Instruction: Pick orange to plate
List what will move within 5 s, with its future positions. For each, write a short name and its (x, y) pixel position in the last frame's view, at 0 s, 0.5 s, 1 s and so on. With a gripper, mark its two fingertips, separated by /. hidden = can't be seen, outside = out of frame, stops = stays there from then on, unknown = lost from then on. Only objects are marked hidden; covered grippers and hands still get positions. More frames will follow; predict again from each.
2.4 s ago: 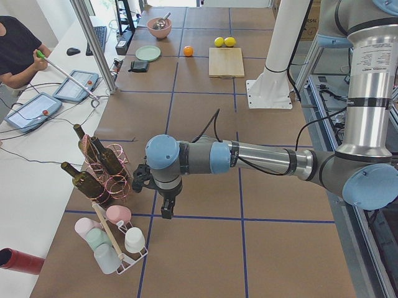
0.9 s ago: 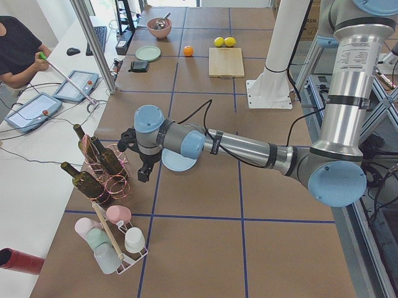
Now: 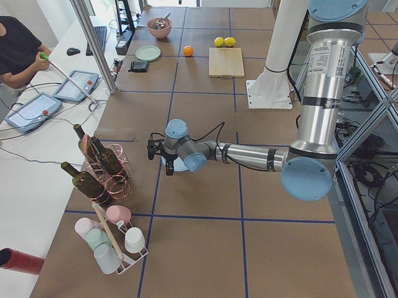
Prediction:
light blue plate: (178, 158) (178, 158) (178, 158) (178, 158) (178, 158) (175, 151) (169, 137) (164, 123) (170, 102) (174, 90) (176, 91)
robot's left gripper: (167, 173)/(167, 157) (175, 170)/(173, 155) (177, 171)/(174, 156) (179, 175)/(176, 160) (180, 175)/(178, 165) (181, 169)/(181, 168) (181, 160)/(181, 159) (165, 131)/(164, 131) (170, 102)/(170, 101) (182, 98)/(182, 98) (184, 99)/(183, 96)
robot's right gripper: (181, 4)/(181, 1) (180, 4)/(181, 1) (180, 4)/(181, 1) (180, 4)/(181, 1) (180, 4)/(181, 1) (180, 4)/(181, 1) (179, 4)/(180, 1) (176, 7)/(178, 4) (173, 12)/(176, 9) (173, 16)/(176, 13) (173, 22)/(176, 19)

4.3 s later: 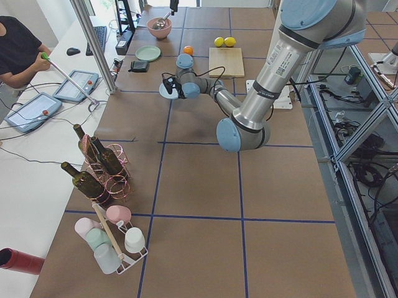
orange: (188, 51) (188, 51) (188, 51) (188, 51) (188, 51) (188, 51) (188, 51) (188, 51) (186, 50) (180, 48) (177, 49)
robot's left gripper: (178, 97)/(178, 97) (184, 99)/(184, 99) (180, 100)/(177, 90) (173, 101)/(170, 88) (171, 102)/(168, 89) (171, 104)/(169, 91) (171, 104)/(169, 91) (171, 105)/(169, 92) (171, 105)/(168, 92) (170, 105)/(168, 92) (169, 110)/(167, 96)
robot's right gripper: (173, 15)/(176, 12) (173, 20)/(176, 17) (174, 28)/(177, 24) (178, 42)/(180, 37) (183, 50)/(184, 44) (185, 51)/(186, 45) (187, 54)/(188, 47) (187, 55)/(188, 49) (186, 54)/(186, 48) (178, 51)/(180, 47) (174, 60)/(176, 56)

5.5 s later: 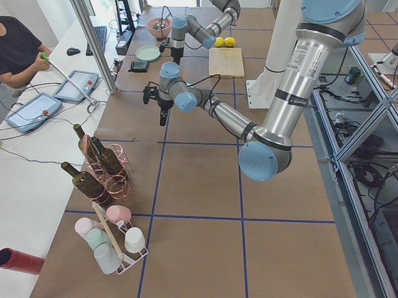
orange: hidden (182, 85) (180, 87) (176, 92) (173, 96) stops
robot's left gripper: (160, 128)/(163, 115) (151, 138)/(156, 123) (155, 147)/(159, 132) (150, 155)/(155, 139) (141, 172)/(150, 156) (140, 194)/(152, 178) (142, 210)/(154, 191) (156, 219)/(163, 197) (168, 221)/(173, 198) stops
robot's right gripper: (175, 79)/(177, 73) (179, 88)/(181, 82) (179, 88)/(181, 81) (173, 78)/(176, 71) (170, 56)/(173, 49) (172, 37)/(172, 30) (175, 22)/(174, 16) (183, 11)/(181, 7) (188, 5)/(187, 2) (190, 3)/outside (191, 1)/outside

